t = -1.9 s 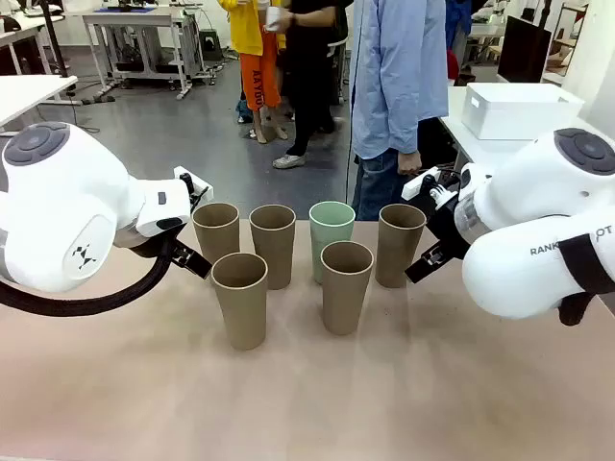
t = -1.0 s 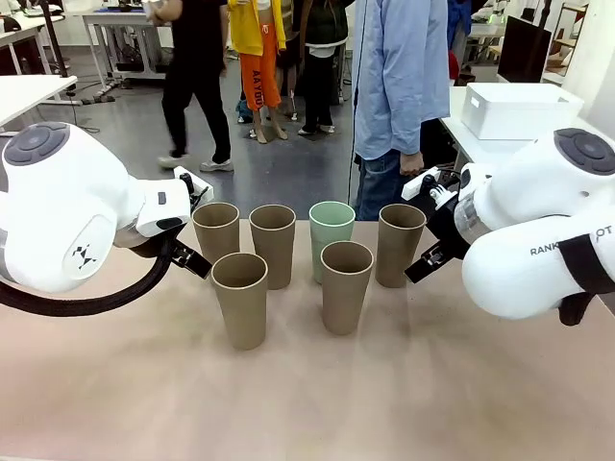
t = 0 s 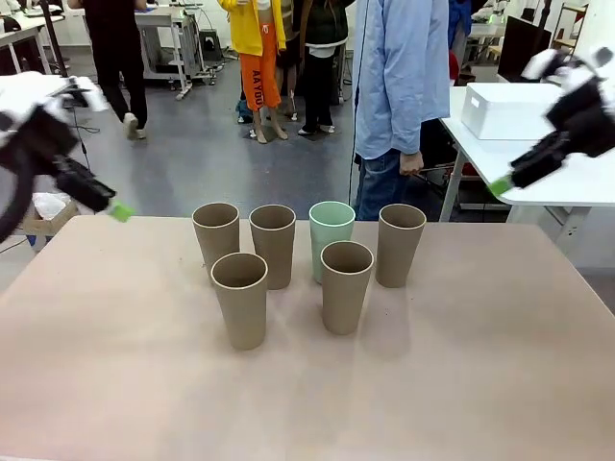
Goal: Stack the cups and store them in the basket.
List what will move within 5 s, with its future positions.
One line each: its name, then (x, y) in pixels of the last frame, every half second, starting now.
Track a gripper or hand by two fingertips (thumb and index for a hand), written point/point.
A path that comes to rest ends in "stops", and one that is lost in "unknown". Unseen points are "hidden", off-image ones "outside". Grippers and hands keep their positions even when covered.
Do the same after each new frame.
hand on the left: (421, 173)/(415, 172) (421, 173)/(416, 172) (422, 173)/(416, 172) (422, 173)/(416, 172) (422, 172)/(416, 171) (403, 167)/(397, 167) (357, 180)/(350, 180) (291, 197)/(283, 197) (253, 207)/(245, 207) (243, 211)/(236, 211) (246, 214)/(239, 215)
hand on the right: outside outside outside outside outside outside outside (370, 180)/(374, 178) (362, 190)/(366, 188) (353, 205)/(358, 203) (362, 209)/(367, 207)
robot's left gripper: (127, 218)/(114, 197) (35, 247)/(43, 215) (43, 238)/(51, 204) stops
robot's right gripper: (514, 171)/(494, 191) (578, 196)/(576, 220) (577, 202)/(580, 227) stops

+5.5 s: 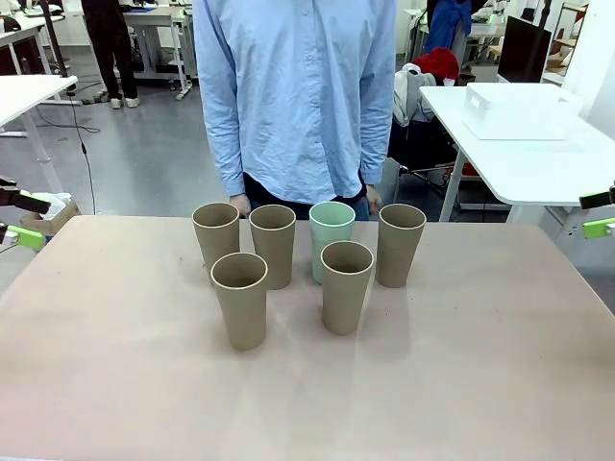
hand on the left: (249, 217)/(242, 219) (234, 213)/(228, 214) (246, 214)/(239, 213) stops
hand on the right: (371, 213)/(376, 210) (360, 213)/(365, 211) stops
robot's left gripper: (40, 240)/(49, 207) (40, 241)/(49, 207) (40, 241)/(49, 207) (40, 241)/(50, 208) (41, 240)/(50, 207) (65, 239)/(74, 209) (127, 235)/(140, 209) (135, 231)/(149, 206) (144, 231)/(156, 207) (166, 235)/(178, 213) (178, 245)/(190, 223)
robot's right gripper: (580, 206)/(583, 230) (580, 206)/(583, 230) (580, 206)/(583, 230) (580, 206)/(583, 230) (580, 206)/(583, 230) (546, 214)/(550, 236) (467, 224)/(475, 243) (458, 226)/(468, 245) (446, 229)/(457, 248) (423, 233)/(433, 252) (416, 232)/(424, 252)

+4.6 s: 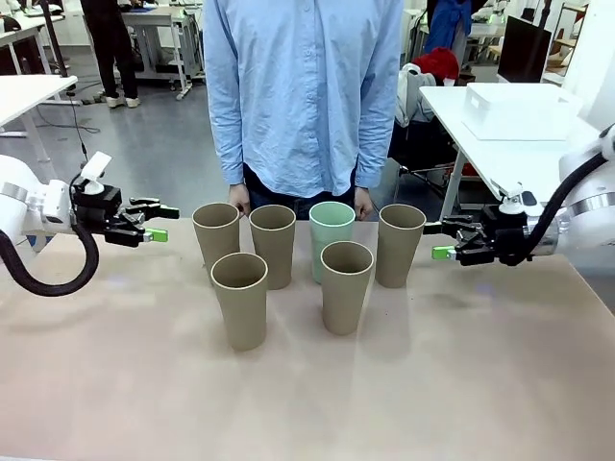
robot's left gripper: (169, 237)/(180, 214) (180, 247)/(192, 224) (188, 247)/(201, 225) (198, 251)/(212, 229) (205, 255)/(219, 233) (214, 257)/(228, 234) (221, 259)/(235, 236) (227, 261)/(242, 239) (232, 263)/(245, 240) stops
robot's right gripper: (422, 232)/(431, 252) (415, 233)/(423, 253) (409, 237)/(418, 258) (403, 239)/(412, 259) (392, 240)/(400, 259) (385, 240)/(393, 259) (379, 242)/(387, 261) stops

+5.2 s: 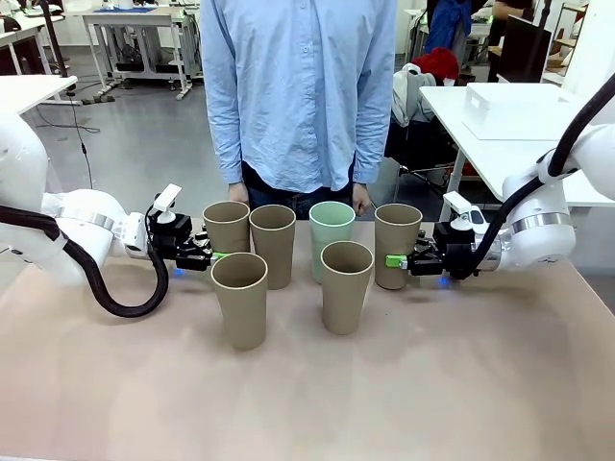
brown cup: (229, 242) (183, 249) (138, 247) (111, 240) (110, 243) stops
brown cup: (396, 246) (445, 243) (487, 249) (506, 260) stops
brown cup: (273, 246) (273, 246) (273, 246) (273, 246) (273, 246) (273, 246) (273, 246) (252, 203) (232, 160) (186, 121) (68, 111)
mint green cup: (331, 242) (331, 242) (331, 242) (331, 242) (331, 242) (331, 242) (331, 242) (355, 209) (379, 176) (425, 143) (533, 126)
hand on the left: (248, 212)/(241, 210) (248, 214)/(241, 213) (248, 216)/(240, 214) (248, 216)/(240, 214) (248, 216)/(241, 214) (251, 210)/(242, 209) (258, 182)/(249, 181) (248, 147)/(225, 144) (237, 112)/(202, 107) (204, 79)/(155, 65) (108, 70)/(41, 28)
hand on the right: (355, 214)/(361, 212) (355, 215)/(362, 213) (356, 216)/(362, 214) (356, 216)/(362, 215) (356, 217)/(363, 215) (358, 213)/(365, 211) (363, 189)/(372, 192) (374, 157)/(392, 160) (385, 124)/(412, 127) (414, 95)/(455, 86) (492, 89)/(561, 36)
robot's left gripper: (235, 260)/(246, 240) (201, 256)/(217, 233) (144, 275)/(168, 243) (118, 273)/(147, 237) stops
robot's right gripper: (377, 244)/(383, 260) (406, 235)/(414, 252) (459, 246)/(473, 272) (470, 256)/(488, 286) stops

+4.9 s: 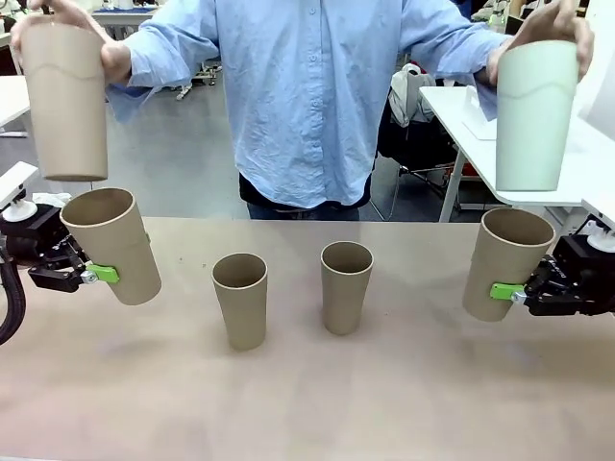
brown cup: (67, 102) (76, 153) (85, 184) (90, 198) (95, 212) stops
mint green cup: (534, 115) (528, 178) (523, 212) (520, 224) (518, 236) stops
brown cup: (241, 300) (241, 300) (241, 300) (241, 300) (241, 300) (229, 221) (101, 88) (73, 93) (77, 135) (81, 177) (82, 185)
brown cup: (345, 287) (345, 287) (345, 287) (345, 287) (345, 287) (396, 219) (543, 133) (564, 141) (548, 173) (533, 204) (529, 210)
hand on the left: (108, 62)/(42, 19) (113, 114)/(32, 79) (148, 167)/(73, 148) (204, 213)/(152, 216) (259, 259)/(231, 283) (254, 183)/(229, 209) (131, 35)/(76, 37) (126, 20)/(77, 21) (155, 41)/(125, 47) (185, 63)/(173, 73) (227, 147)/(218, 146)
hand on the right: (493, 82)/(560, 27) (491, 138)/(571, 100) (458, 190)/(530, 169) (402, 230)/(450, 224) (346, 271)/(370, 278) (379, 181)/(401, 203) (508, 94)/(573, 74) (510, 84)/(568, 61) (475, 91)/(512, 79) (441, 98)/(456, 96) (383, 175)/(393, 174)

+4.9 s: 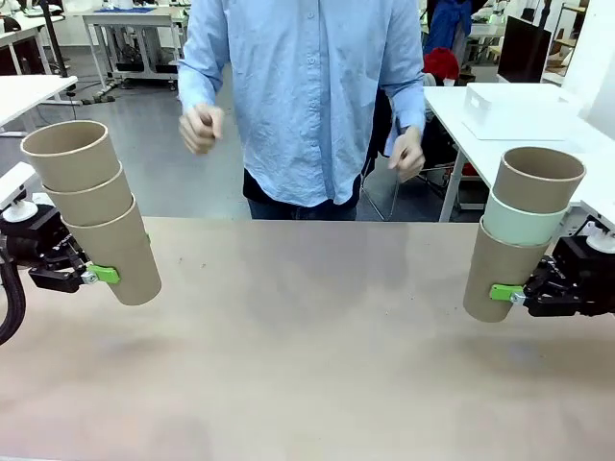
hand on the left: (218, 136)/(209, 134) (260, 190)/(252, 190) (244, 213)/(236, 213) (240, 218)/(233, 217) (238, 221)/(230, 219) (245, 216)/(237, 215) (244, 211)/(236, 211) (253, 215)/(245, 214) (287, 211)/(279, 211) (321, 208)/(314, 209) (361, 201)/(355, 201)
hand on the right: (391, 167)/(401, 167) (353, 205)/(362, 203) (367, 214)/(374, 213) (363, 209)/(369, 208) (365, 207)/(370, 206) (361, 213)/(367, 211) (356, 218)/(363, 216) (351, 220)/(358, 218) outside outside outside

